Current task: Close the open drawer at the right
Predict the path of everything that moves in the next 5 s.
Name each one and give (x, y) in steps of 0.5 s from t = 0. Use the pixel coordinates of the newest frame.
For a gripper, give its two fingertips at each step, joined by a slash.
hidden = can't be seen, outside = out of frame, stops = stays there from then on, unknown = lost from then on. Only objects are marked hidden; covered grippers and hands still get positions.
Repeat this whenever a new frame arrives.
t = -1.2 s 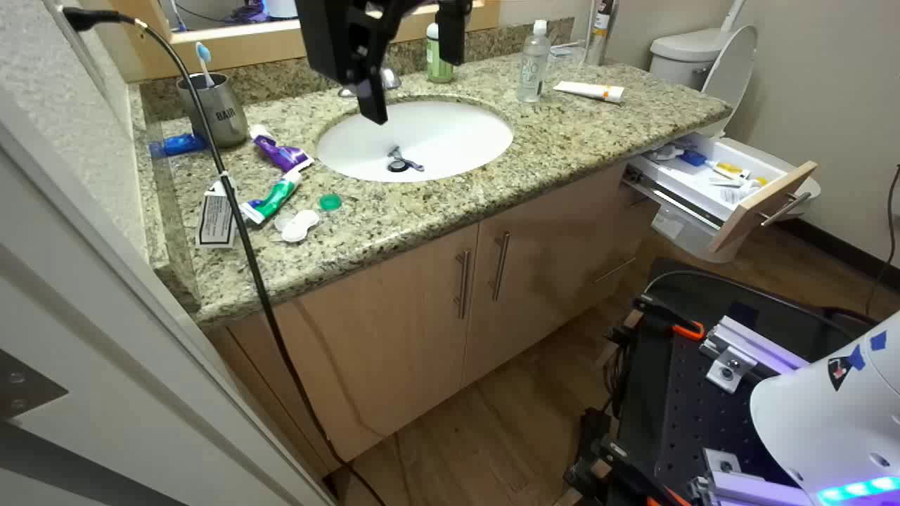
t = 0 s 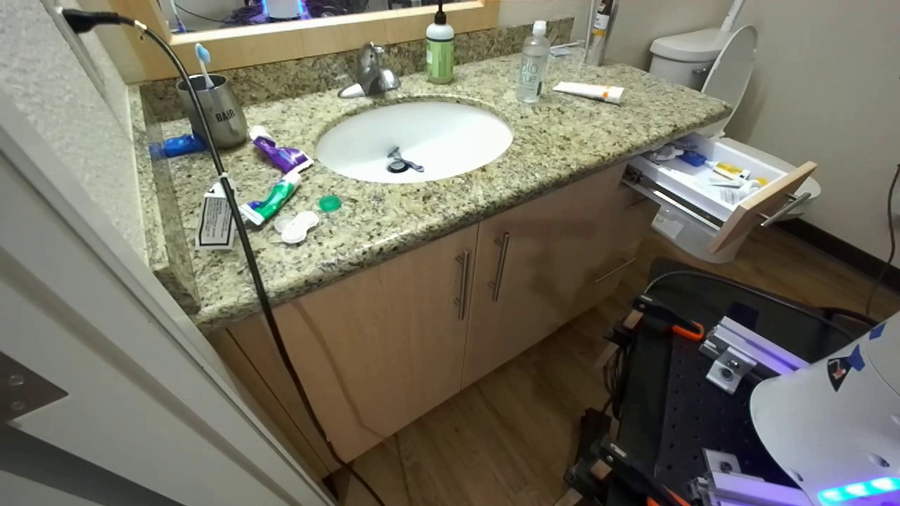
wooden drawer with metal handle: (713, 187) (713, 187) (713, 187) (713, 187) (713, 187) (713, 187) (713, 187) (711, 186) (699, 182) (679, 172) (659, 162)
gripper: outside outside outside (689, 61)/(644, 50) (686, 92)/(646, 80) (711, 108)/(673, 96) (779, 148)/(742, 134) (807, 171)/(769, 156) (793, 174)/(768, 155) (772, 165)/(765, 144) (740, 162)/(742, 143)

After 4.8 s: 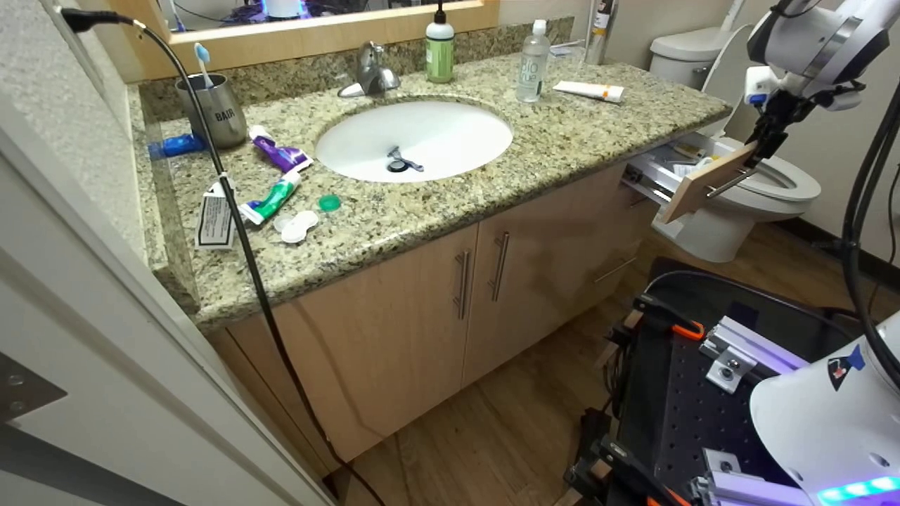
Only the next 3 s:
wooden drawer with metal handle: (667, 166) (647, 157) (637, 151) (636, 150) (636, 150) (630, 148) (623, 145)
gripper: (750, 167)/(749, 147) (726, 155)/(733, 137) (709, 148)/(717, 135) (764, 139)/(752, 126) (808, 136)/(774, 126) (748, 172)/(711, 163) (733, 183)/(699, 169)

